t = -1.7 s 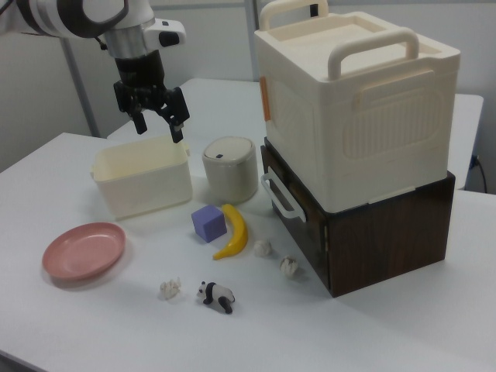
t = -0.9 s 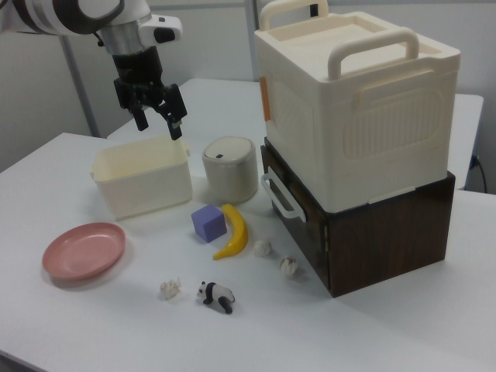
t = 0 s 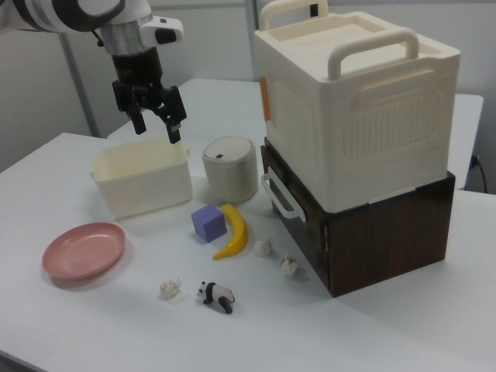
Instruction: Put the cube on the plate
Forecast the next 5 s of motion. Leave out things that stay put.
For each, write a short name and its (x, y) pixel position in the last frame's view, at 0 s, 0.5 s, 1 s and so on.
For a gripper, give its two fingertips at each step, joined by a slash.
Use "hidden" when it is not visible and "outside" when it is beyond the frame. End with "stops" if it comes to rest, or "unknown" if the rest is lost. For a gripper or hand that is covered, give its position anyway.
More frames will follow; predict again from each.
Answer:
gripper: (175, 141)/(144, 133) (180, 143)/(148, 134) (179, 143)/(147, 136) (178, 145)/(147, 139) (184, 158)/(173, 155) (197, 175)/(190, 173) (209, 196)/(188, 188) (202, 209)/(186, 198) (205, 218)/(190, 207) (214, 229)/(199, 219) (212, 238)/(202, 231)

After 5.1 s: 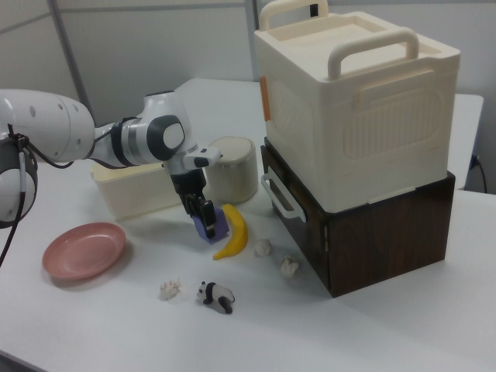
purple cube: (211, 224) (174, 210) (138, 196) (95, 199) (79, 214) (83, 236) (87, 254) stops
gripper: (212, 237)/(203, 231) (199, 219)/(190, 213) (144, 207)/(133, 205) (94, 213)/(81, 214) (78, 215)/(63, 217) (80, 211)/(57, 215) (83, 208)/(60, 211) (109, 167)/(87, 165) (150, 139)/(124, 131) (181, 137)/(152, 127) (178, 130)/(149, 120)

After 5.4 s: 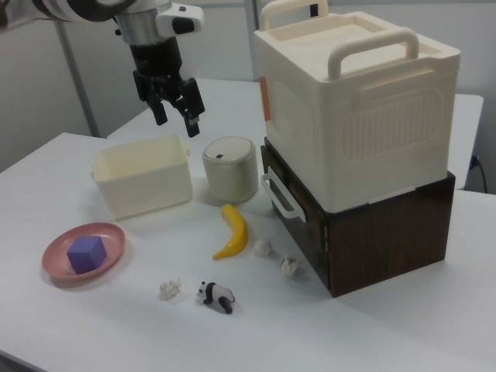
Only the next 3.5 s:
gripper: (193, 135)/(164, 124) (201, 136)/(170, 126) (197, 137)/(170, 123) (197, 137)/(170, 123) (195, 138)/(165, 126) (176, 130)/(145, 120) (183, 127)/(151, 117) (181, 126)/(148, 117)

